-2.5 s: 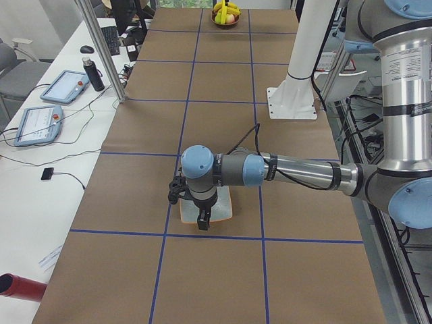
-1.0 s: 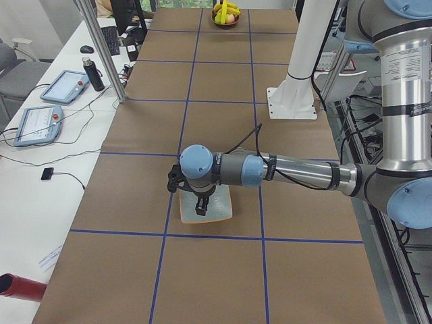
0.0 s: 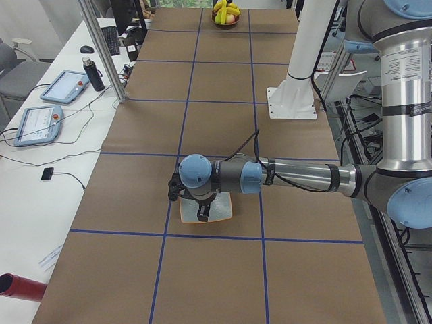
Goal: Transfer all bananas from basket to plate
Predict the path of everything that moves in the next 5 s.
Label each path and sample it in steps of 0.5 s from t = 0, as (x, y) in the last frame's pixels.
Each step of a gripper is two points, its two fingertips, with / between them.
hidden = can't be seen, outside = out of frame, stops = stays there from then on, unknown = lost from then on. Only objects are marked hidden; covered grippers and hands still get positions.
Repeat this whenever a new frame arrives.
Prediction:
bright yellow banana: (222, 11) (221, 11) (219, 11) (217, 8) (213, 4) (206, 3) (196, 4) (191, 12) (188, 23) (190, 34) (198, 46)
robot's left gripper: (206, 215)/(210, 191) (207, 216)/(211, 192) (207, 217)/(211, 193) (207, 217)/(211, 193) (199, 210)/(204, 187) (167, 178)/(179, 157) (156, 144)/(169, 126) (173, 112)/(183, 95) (188, 87)/(191, 69) (197, 77)/(193, 60) (202, 76)/(196, 60)
robot's right gripper: (228, 7)/(219, 2) (230, 9)/(220, 5) (225, 9)/(220, 7) (223, 8)/(218, 6) outside outside outside (197, 9)/(195, 7) (194, 22)/(191, 19) (195, 33)/(191, 30) (206, 51)/(202, 47)

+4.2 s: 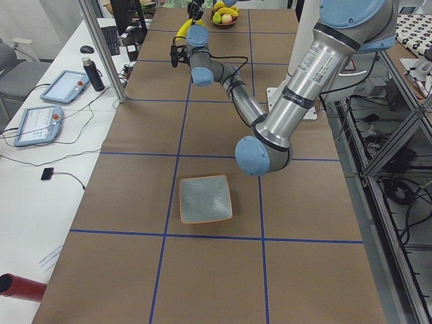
bright yellow banana: (186, 28) (194, 40) (202, 51) (210, 63) (211, 63) (211, 66) (210, 68) (210, 71) (210, 94) (210, 121) (210, 145)
robot's left gripper: (194, 80)/(193, 63) (199, 76)/(194, 60) (204, 75)/(197, 59) (207, 71)/(198, 56) (211, 72)/(202, 58) (209, 70)/(204, 62) (208, 69)/(205, 63) (206, 74)/(202, 68) (210, 91)/(207, 84) (210, 116)/(207, 108) (208, 157)/(207, 149)
robot's right gripper: (193, 27)/(190, 24) (200, 41)/(196, 37) (211, 57)/(206, 52) (217, 62)/(212, 57) (218, 62)/(214, 57) (218, 62)/(214, 57) (220, 61)/(212, 53) (214, 55)/(205, 46) (203, 42)/(197, 36) (200, 30)/(198, 25) (203, 21)/(199, 15)

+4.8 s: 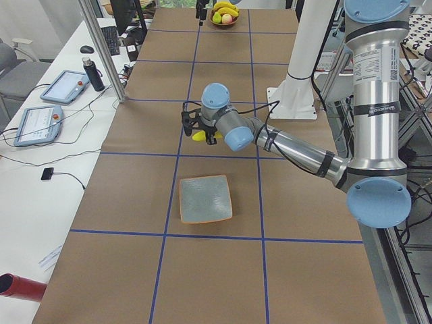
bright yellow banana: (210, 136) (209, 156) (208, 176) (201, 185) (184, 195) (165, 206) (162, 214) (159, 222) stops
robot's left gripper: (208, 139)/(207, 131) (206, 173)/(206, 165) (202, 183)/(203, 175) (193, 188)/(194, 180) (191, 190)/(192, 181) (190, 191)/(192, 180) (189, 188)/(192, 176) (183, 185)/(188, 166) (175, 195)/(185, 176) (169, 201)/(181, 182) (150, 212)/(162, 193)
robot's right gripper: (201, 26)/(198, 19) (207, 16)/(201, 9) (208, 14)/(202, 7) (207, 14)/(202, 7) (207, 14)/(202, 7) (207, 14)/(202, 8) (207, 14)/(202, 7) (206, 8)/(202, 2) (208, 3)/outside (216, 2)/outside (216, 1)/outside

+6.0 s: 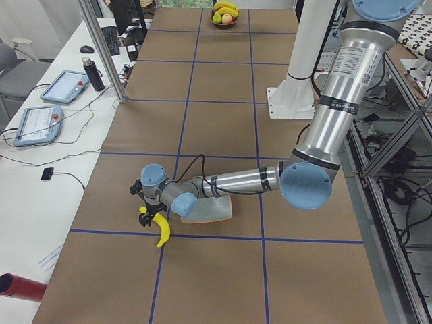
bright yellow banana: (158, 225) (158, 225) (158, 225) (158, 227) (159, 223) (162, 216) (170, 210) (183, 205) (196, 201) (203, 198) (203, 198)
robot's left gripper: (150, 224)/(165, 211) (149, 229)/(164, 215) (151, 230)/(165, 216) (156, 230)/(165, 221) (161, 225)/(167, 219) (153, 214)/(158, 207) (190, 204)/(193, 196) (204, 198)/(206, 190) (202, 192)/(208, 174) (200, 180)/(207, 161) (198, 175)/(206, 156)

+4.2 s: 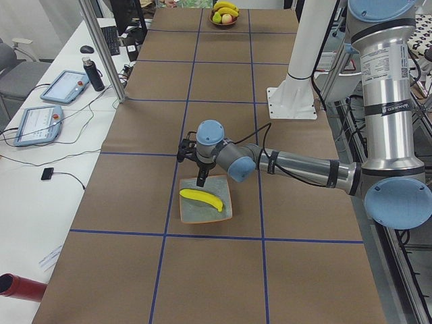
darker yellow banana: (228, 11) (228, 11) (228, 11) (228, 11) (228, 11) (228, 11) (228, 11) (226, 9) (220, 8) (210, 12) (199, 15)
robot's left gripper: (201, 184)/(208, 165) (199, 178)/(206, 159) (198, 173)/(205, 154) (198, 171)/(205, 152) (198, 170)/(205, 152) (196, 172)/(204, 153) (196, 172)/(204, 154) (197, 172)/(204, 153) (195, 169)/(203, 151) (188, 145)/(198, 129) (196, 105)/(205, 90)
robot's right gripper: (217, 1)/outside (222, 2)/outside (222, 7)/(224, 2) (219, 8)/(224, 4) (222, 12)/(226, 8) (224, 13)/(228, 9) (226, 13)/(228, 11) (224, 11)/(225, 9) (217, 3)/(219, 1) outside (197, 9)/(199, 8)

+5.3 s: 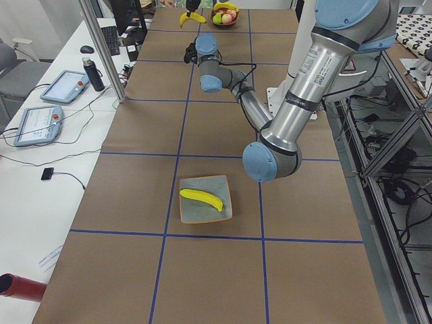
darker yellow banana: (192, 18) (195, 32) (199, 46) (202, 51) (206, 53) (210, 56) (212, 57) (210, 68) (204, 91) (199, 115) (203, 151)
robot's left gripper: (207, 82)/(214, 66) (214, 71)/(222, 55) (219, 70)/(226, 53) (225, 66)/(230, 49) (226, 66)/(232, 48) (228, 64)/(232, 50) (230, 61)/(233, 54) (230, 63)/(232, 57) (221, 84)/(223, 77) (216, 123)/(218, 116) (218, 163)/(221, 157)
robot's right gripper: (189, 17)/(192, 17) (188, 30)/(191, 30) (197, 44)/(200, 46) (206, 52)/(208, 54) (211, 55)/(213, 56) (212, 52)/(215, 54) (212, 53)/(214, 55) (210, 48)/(214, 52) (201, 40)/(206, 43) (199, 39)/(204, 36) (204, 30)/(207, 25)

